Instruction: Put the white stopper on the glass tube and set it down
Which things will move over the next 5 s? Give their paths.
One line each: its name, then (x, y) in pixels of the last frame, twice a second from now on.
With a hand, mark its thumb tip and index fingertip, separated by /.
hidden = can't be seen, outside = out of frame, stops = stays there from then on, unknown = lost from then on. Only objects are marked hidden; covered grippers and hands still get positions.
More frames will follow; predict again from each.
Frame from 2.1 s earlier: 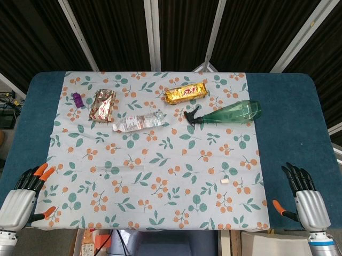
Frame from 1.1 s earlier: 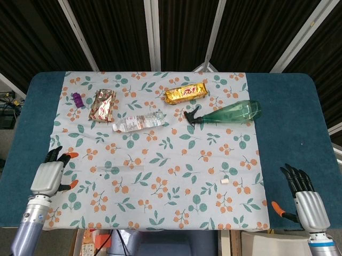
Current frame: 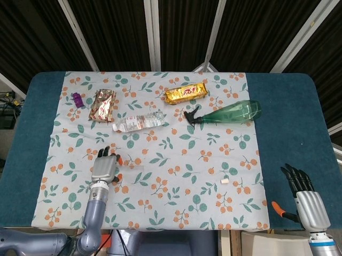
clear glass tube: (120, 168) (120, 168) (120, 168) (121, 168) (127, 159) (129, 151) (124, 146) (119, 146) (117, 143) (116, 141) (115, 140)
left robot hand: (120, 175)/(121, 164) (121, 172)/(121, 163) (121, 172)/(121, 164) (124, 170)/(124, 164) (128, 162)/(128, 156) (128, 154)/(128, 148) (124, 149)/(125, 143) (117, 149)/(118, 142) (117, 146)/(117, 139) (116, 144)/(116, 137) (115, 143)/(115, 137)
right robot hand: (273, 202)/(281, 167) (273, 202)/(281, 167) (272, 202)/(281, 167) (272, 202)/(281, 167) (273, 202)/(282, 167) (267, 198)/(275, 164) (240, 194)/(237, 169) (232, 185)/(227, 170) (226, 188)/(222, 176) (225, 185)/(222, 175) (227, 183)/(224, 175)

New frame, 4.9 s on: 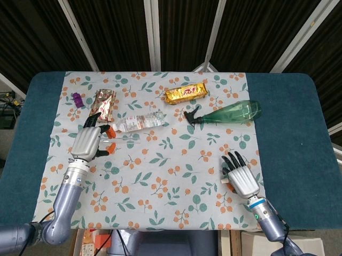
clear glass tube: (115, 140) (114, 140) (114, 140) (123, 141) (142, 139) (159, 136) (166, 134) (170, 134) (171, 135) stops
white stopper: (224, 181) (224, 180) (223, 178) (225, 164) (225, 138) (217, 124) (209, 125) (203, 127) (199, 128) (197, 129) (196, 129)
left robot hand: (115, 143)/(115, 137) (114, 143)/(114, 137) (114, 143)/(114, 137) (123, 144)/(123, 138) (143, 143)/(142, 136) (160, 138)/(159, 132) (166, 137)/(165, 131) (169, 138)/(168, 131) (171, 139)/(170, 133) (172, 140)/(171, 134) (173, 141)/(172, 134)
right robot hand: (227, 183)/(224, 175) (226, 182)/(224, 176) (225, 180)/(224, 174) (227, 166)/(226, 160) (228, 141)/(227, 134) (221, 127)/(219, 120) (213, 129)/(210, 120) (208, 130)/(203, 122) (204, 132)/(199, 123) (202, 133)/(198, 124) (201, 133)/(196, 125)

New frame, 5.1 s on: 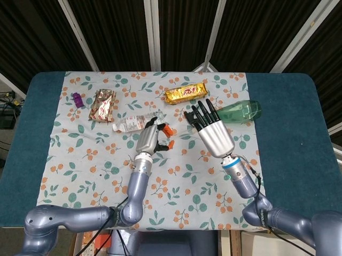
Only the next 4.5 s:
clear glass tube: (173, 137) (174, 137) (175, 138) (176, 138) (173, 140) (164, 148) (153, 160) (148, 162) stops
white stopper: (196, 130) (196, 130) (198, 131) (199, 132) (197, 135) (188, 147) (176, 162) (172, 167) stops
left robot hand: (173, 141)/(172, 134) (174, 141)/(173, 135) (175, 141)/(174, 135) (176, 142)/(175, 135) (174, 143)/(173, 137) (165, 152)/(164, 146) (153, 163)/(154, 157) (148, 164)/(149, 154) (135, 162)/(135, 138) (118, 162)/(116, 127)
right robot hand: (201, 133)/(196, 125) (200, 134)/(196, 125) (201, 134)/(196, 126) (202, 135)/(195, 123) (209, 135)/(197, 111) (223, 133)/(213, 108) (228, 130)/(221, 105) (229, 133)/(224, 107) (242, 147)/(243, 118) (256, 163)/(266, 130)

